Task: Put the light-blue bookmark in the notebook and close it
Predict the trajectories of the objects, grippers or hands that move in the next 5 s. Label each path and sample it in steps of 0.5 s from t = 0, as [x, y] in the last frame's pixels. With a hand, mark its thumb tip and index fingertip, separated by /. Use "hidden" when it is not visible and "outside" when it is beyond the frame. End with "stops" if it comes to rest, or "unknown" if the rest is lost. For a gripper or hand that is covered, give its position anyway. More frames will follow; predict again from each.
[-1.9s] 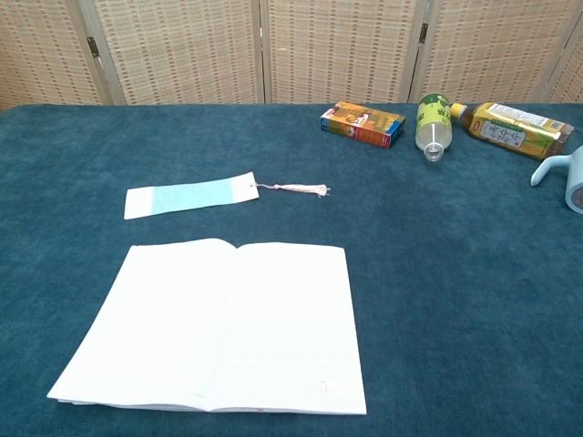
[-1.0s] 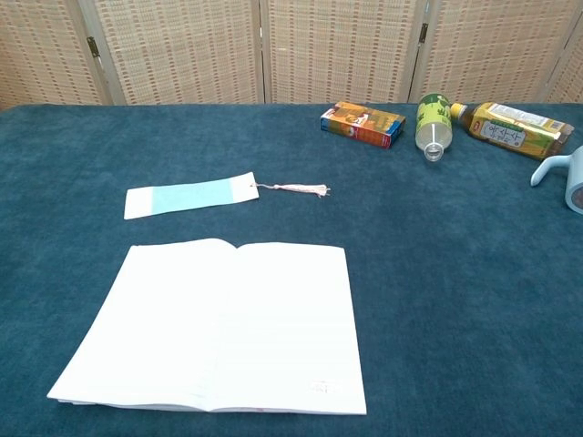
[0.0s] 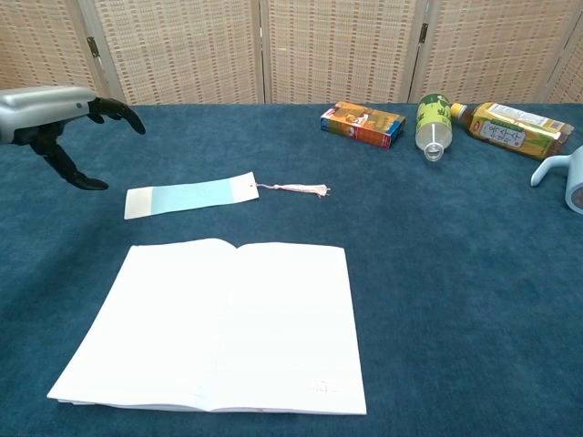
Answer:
light-blue bookmark with pink tassel: [193, 195] [193, 195] [193, 195] [193, 195] [194, 195] [198, 199] [209, 209] stops
five-fingered robot hand: [106, 187]/[143, 132] [137, 182]/[164, 155] [167, 183]/[177, 172] [180, 184]/[184, 180] [184, 187]/[186, 183] [195, 191]/[196, 184] [208, 197]/[217, 185] [197, 217]/[228, 182] [195, 227]/[225, 192] [196, 228]/[224, 194] [194, 226]/[220, 194]

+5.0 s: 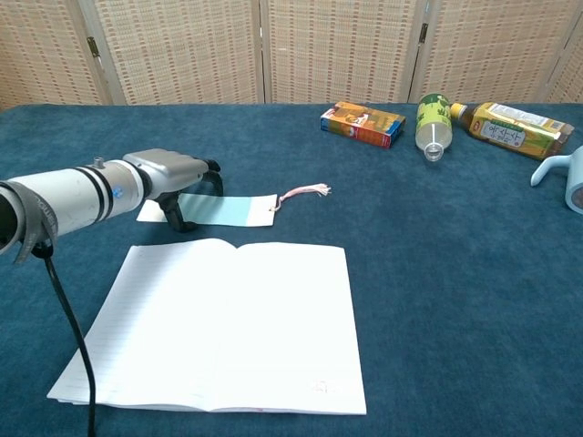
light-blue bookmark with pink tassel: [210, 209] [210, 206] [210, 205] [225, 189] [279, 191] [308, 293] [300, 345] [283, 330] [262, 317] [261, 321] [261, 323]
five-fingered robot hand: [194, 226]/[220, 194] [193, 222]/[220, 190] [192, 221]/[218, 190] [206, 204]/[234, 174] [243, 203]/[288, 168] [251, 283]/[325, 252] [247, 323]/[324, 302] [238, 308]/[307, 295] [217, 296]/[289, 284] [195, 283]/[274, 258] [149, 289]/[216, 265]

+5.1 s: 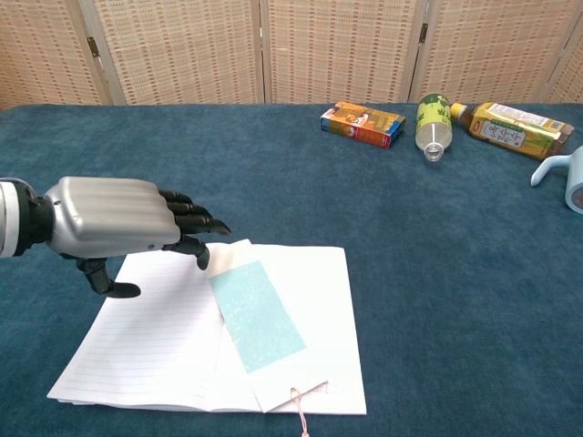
light-blue bookmark with pink tassel: [261, 323] [262, 324] [266, 326] [273, 329] [275, 330] [275, 330] [275, 330] [275, 330] [272, 329] [268, 328] [268, 328]
five-fingered robot hand: [138, 291]/[202, 268] [145, 295]/[207, 270] [167, 295]/[229, 269] [188, 301]/[257, 275] [206, 332]/[285, 311] [225, 374]/[308, 362] [250, 385]/[328, 375] [268, 395]/[343, 390] [261, 397]/[327, 394] [252, 402]/[311, 397] [253, 406]/[312, 402]

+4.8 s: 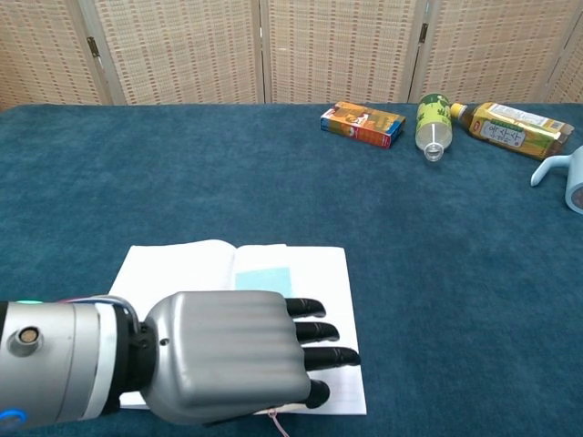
light-blue bookmark with pink tassel: [268, 328] [268, 328] [257, 324] [257, 324] [257, 324] [257, 324] [257, 324] [257, 324] [258, 324] [265, 323] [280, 321]
white and yellow notebook: [221, 330] [221, 330] [221, 330] [221, 330] [221, 330] [221, 330] [221, 330] [221, 330] [222, 330] [228, 328] [244, 321]
five-fingered robot hand: [251, 409]/[311, 405] [256, 401]/[313, 397] [232, 401]/[294, 394] [236, 338]/[292, 334] [188, 261]/[244, 233] [112, 263]/[181, 204] [59, 305]/[142, 232] [43, 350]/[133, 274] [62, 374]/[153, 300] [84, 380]/[169, 314] [111, 371]/[174, 328]

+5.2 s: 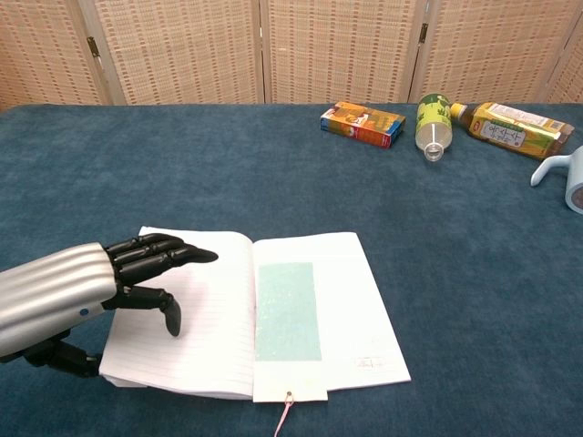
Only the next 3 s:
light-blue bookmark with pink tassel: [288, 320] [291, 320] [294, 322] [298, 324] stops
white and yellow notebook: [252, 316] [269, 306] [301, 298] [323, 303] [323, 312] stops
five-fingered robot hand: [123, 364]/[175, 334] [162, 336]/[195, 326] [233, 307]/[283, 296] [277, 268]/[361, 217] [194, 207]/[255, 120] [81, 174]/[110, 93] outside

